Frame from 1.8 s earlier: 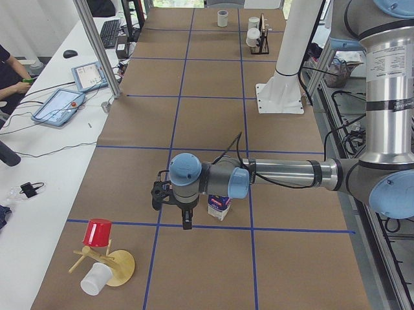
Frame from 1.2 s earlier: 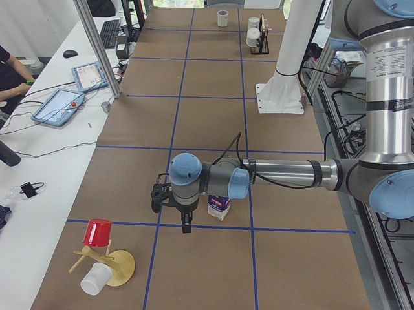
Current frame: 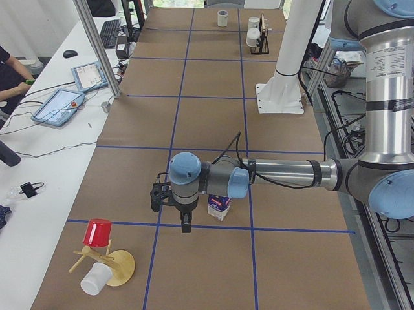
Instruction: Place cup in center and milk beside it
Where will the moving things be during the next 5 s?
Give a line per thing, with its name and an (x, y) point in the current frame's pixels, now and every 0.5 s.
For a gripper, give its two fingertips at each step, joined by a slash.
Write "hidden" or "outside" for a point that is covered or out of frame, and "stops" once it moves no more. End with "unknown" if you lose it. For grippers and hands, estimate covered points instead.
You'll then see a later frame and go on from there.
white mug: (223, 19) (223, 19) (223, 19) (223, 19) (223, 19) (223, 19) (223, 19) (222, 18) (210, 13) (197, 8) (185, 14)
robot's left gripper: (186, 227)/(187, 204) (184, 226)/(185, 202) (178, 223)/(179, 199) stops
robot's right gripper: (205, 5)/outside (204, 4)/outside (205, 5)/outside (209, 5)/outside (217, 8)/(217, 2) (219, 12)/(218, 7) (221, 13)/(220, 9) (223, 14)/(222, 10) (219, 12)/(219, 12) (204, 5)/(204, 5) (182, 1)/(182, 1)

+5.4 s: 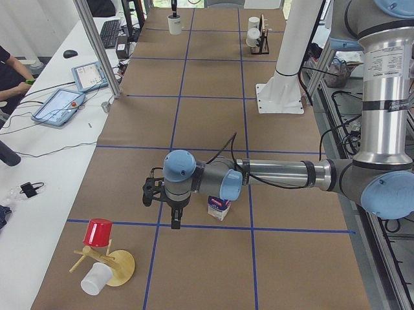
white mug: (175, 25) (180, 58) (181, 70) (181, 79) (181, 85) stops
robot's left gripper: (176, 224)/(179, 201) (177, 226)/(179, 202) (178, 231)/(180, 208) (177, 234)/(179, 210) (176, 233)/(179, 209) (175, 217)/(178, 193) (185, 203)/(189, 180) (197, 202)/(205, 182) (205, 200)/(214, 181) (209, 197)/(219, 178) (212, 198)/(221, 180)
robot's right gripper: (176, 23)/(176, 23) (181, 54)/(181, 54) (182, 74)/(182, 73) (182, 77)/(182, 76) (181, 80)/(182, 78) (175, 71)/(177, 64) (172, 55)/(175, 50) (174, 51)/(178, 46) stops

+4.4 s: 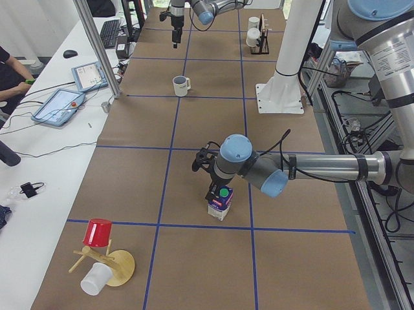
blue and white milk carton: (219, 202) (219, 202) (219, 202) (219, 202) (219, 202) (206, 173) (190, 139) (179, 111) (176, 97) (177, 91) (178, 89)
robot's left gripper: (209, 196)/(218, 178) (212, 198)/(221, 180) (213, 199)/(223, 181) (214, 203)/(224, 185) (215, 200)/(221, 188) (211, 188)/(216, 179) (183, 144)/(186, 136) (176, 103)/(178, 96) (173, 90)/(174, 84) (176, 84)/(176, 78) (177, 84)/(177, 78)

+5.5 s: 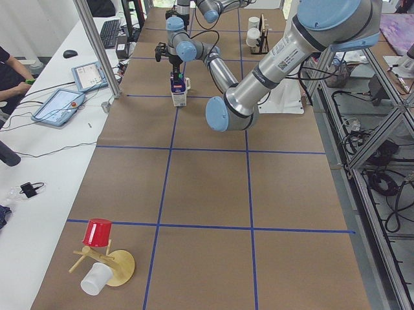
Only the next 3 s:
robot's left gripper: (176, 84)/(177, 74) (168, 93)/(170, 81) (158, 130)/(160, 115) (174, 189)/(177, 170) (181, 228)/(183, 205) (182, 232)/(184, 209) (182, 232)/(184, 209)
robot's right gripper: (182, 48)/(184, 43) (179, 41)/(182, 36) (184, 27)/(186, 22) (197, 22)/(200, 16) (199, 18)/(203, 12) (202, 8)/(204, 3) (202, 5)/(204, 0)

